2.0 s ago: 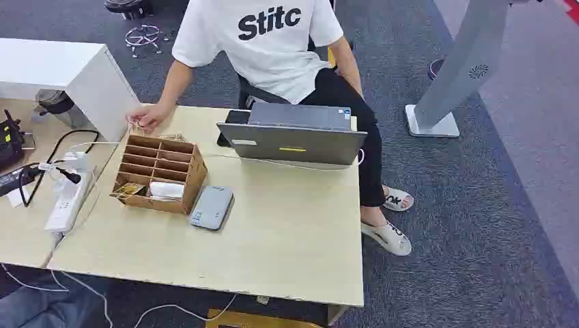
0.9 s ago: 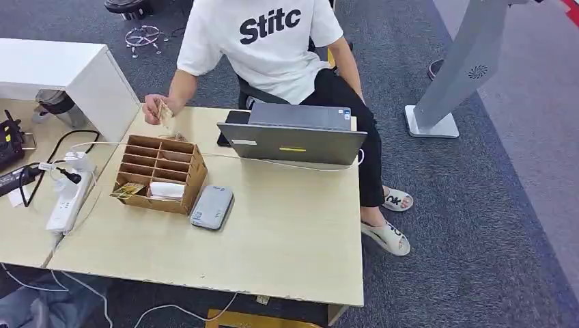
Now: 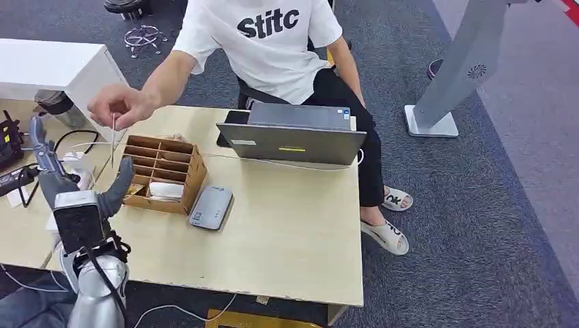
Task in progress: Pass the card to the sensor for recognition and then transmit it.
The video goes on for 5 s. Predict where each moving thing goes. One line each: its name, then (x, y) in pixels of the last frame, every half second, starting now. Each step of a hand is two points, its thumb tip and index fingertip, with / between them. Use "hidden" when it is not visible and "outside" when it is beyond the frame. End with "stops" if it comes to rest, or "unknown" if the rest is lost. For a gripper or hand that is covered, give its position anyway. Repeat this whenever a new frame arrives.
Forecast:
tan printed card: (113, 143) (179, 115) (174, 117) (188, 136) (198, 156) (196, 171) hidden hidden hidden hidden hidden
yellow printed card: (128, 190) hidden hidden (128, 190) (128, 190) (128, 190) (128, 190) (128, 190) (124, 190) (118, 190) (115, 190)
wooden slotted organizer: (160, 174) (160, 174) (160, 174) (160, 174) (160, 174) (160, 174) (160, 174) (160, 174) (156, 174) (150, 174) (148, 174)
gray robot hand: (128, 159)/(38, 117) (181, 120)/(146, 75) (178, 117)/(164, 97) (193, 136)/(190, 125) (204, 157)/(205, 147) (207, 172)/(210, 162) (203, 184)/(204, 174) (196, 194)/(196, 184) (196, 204)/(196, 193) (197, 212)/(198, 201) (193, 207)/(193, 196)
human hand on the left: (117, 126)/(109, 121) (187, 107)/(181, 106) (194, 115)/(184, 116) (196, 127)/(184, 129) (196, 133)/(186, 136) (198, 135)/(190, 138) (200, 135)/(192, 139) (202, 135)/(194, 140) (196, 138)/(184, 143) (189, 142)/(172, 146) (184, 143)/(167, 147)

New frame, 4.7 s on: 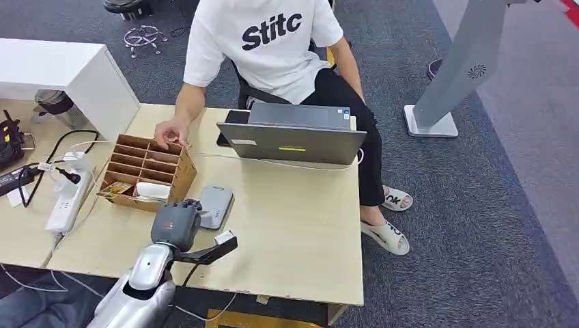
tan printed card: hidden hidden hidden (162, 169) (150, 135) (134, 123) (142, 120) (177, 128) (175, 138) (180, 143) (184, 145)
gray robot hand: (198, 216)/(199, 205) (189, 201)/(189, 190) (179, 186)/(178, 176) (170, 171)/(167, 161) (154, 138)/(153, 128) (136, 126)/(135, 114) (138, 132)/(134, 111) (158, 176)/(148, 121) (167, 232)/(167, 176) (142, 234)/(148, 181) (128, 226)/(131, 171)
human hand on the left: (185, 144)/(166, 148) (183, 143)/(167, 146) (181, 141)/(168, 144) (179, 140)/(168, 142) (156, 121)/(141, 128) (147, 117)/(138, 121) (146, 113)/(142, 121) (175, 119)/(167, 128) (185, 133)/(164, 141) (185, 140)/(169, 142) (187, 139)/(172, 142)

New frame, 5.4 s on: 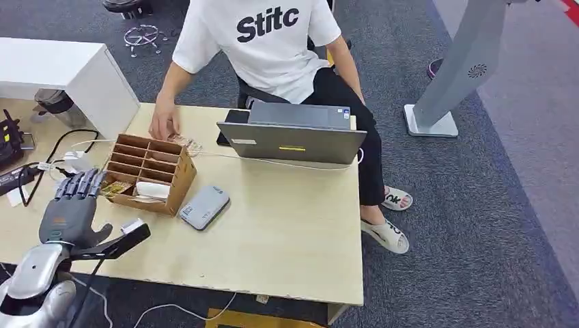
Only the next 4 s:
yellow printed card: (115, 189) (115, 189) hidden hidden hidden (145, 195) (141, 182) (120, 139) (92, 109)
gray robot hand: (110, 226)/(104, 171) (119, 224)/(112, 174) (141, 215)/(137, 164) (152, 217)/(149, 166) (152, 207)/(152, 181) (149, 198)/(150, 187) (141, 185)/(141, 174) (117, 142)/(116, 132) (94, 114)/(92, 102)
human hand on the left: (177, 133)/(165, 140) (194, 145)/(180, 144) (171, 139)/(147, 140) (161, 143)/(143, 150) (160, 145)/(144, 153) (160, 145)/(142, 152) (162, 145)/(140, 149) (152, 134)/(138, 137) (107, 105)/(104, 114)

